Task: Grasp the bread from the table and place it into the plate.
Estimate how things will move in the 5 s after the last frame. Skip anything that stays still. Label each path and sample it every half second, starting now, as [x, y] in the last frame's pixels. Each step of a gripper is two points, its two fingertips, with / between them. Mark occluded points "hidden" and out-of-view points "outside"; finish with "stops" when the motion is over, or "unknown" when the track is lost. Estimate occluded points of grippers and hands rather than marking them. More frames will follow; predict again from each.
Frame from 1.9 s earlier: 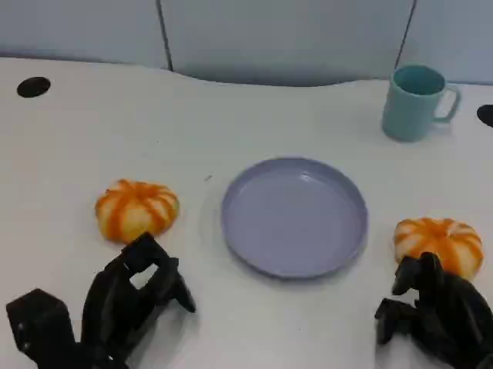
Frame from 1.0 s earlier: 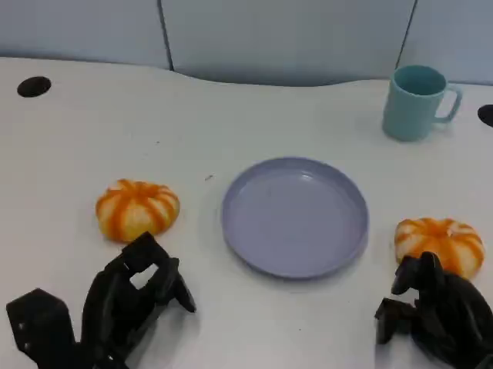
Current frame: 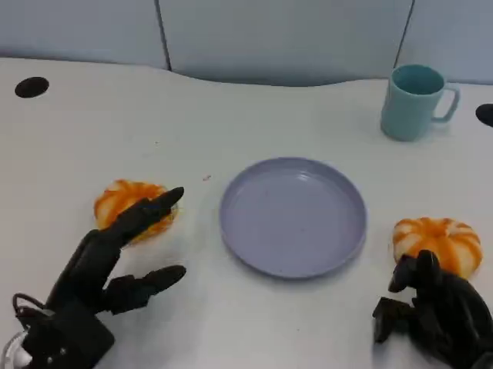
orange-striped round bread: [137, 211] [137, 211] [137, 211] [138, 210] [139, 208] [141, 207] [143, 207] [143, 207] [149, 215] [156, 197] [192, 173]
left gripper: [183, 270]/[181, 191] [157, 262]/[174, 178] [131, 253]/[166, 166] [130, 241]/[157, 165] [136, 238]/[156, 180] [140, 235]/[157, 188] [142, 234]/[158, 188] [142, 234]/[158, 188] [155, 242]/[163, 197] [164, 228]/[167, 182] [198, 206]/[202, 158]
right gripper: [378, 340]/[391, 289] [375, 340]/[387, 289] [371, 340]/[383, 288] [374, 343]/[385, 291] [376, 346]/[388, 293] [378, 348]/[389, 295] [378, 348]/[390, 296] [377, 348]/[389, 296] [382, 356]/[395, 303] [382, 353]/[394, 301] [379, 350]/[392, 297]

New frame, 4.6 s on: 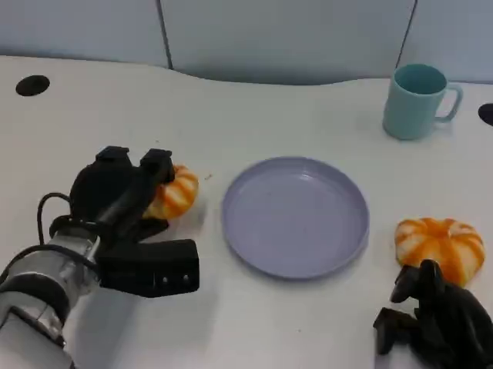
orange-striped round bread: [157, 192] [201, 168] [245, 143] [283, 155] [300, 182] [297, 197] [288, 215] [287, 219] stops
left gripper: [166, 224]/[167, 178] [206, 201]/[211, 153] [246, 178]/[254, 128] [280, 188]/[291, 141] [295, 211]/[308, 166] [291, 224]/[307, 179] [283, 226]/[305, 167] [269, 216]/[288, 152] [254, 203]/[268, 136] [238, 202]/[244, 136] [220, 251]/[211, 196]
right gripper: [381, 352]/[394, 300] [379, 349]/[391, 297] [377, 346]/[389, 294] [376, 346]/[388, 294] [372, 351]/[384, 299] [368, 354]/[381, 301] [366, 350]/[379, 298] [368, 350]/[380, 297] stops

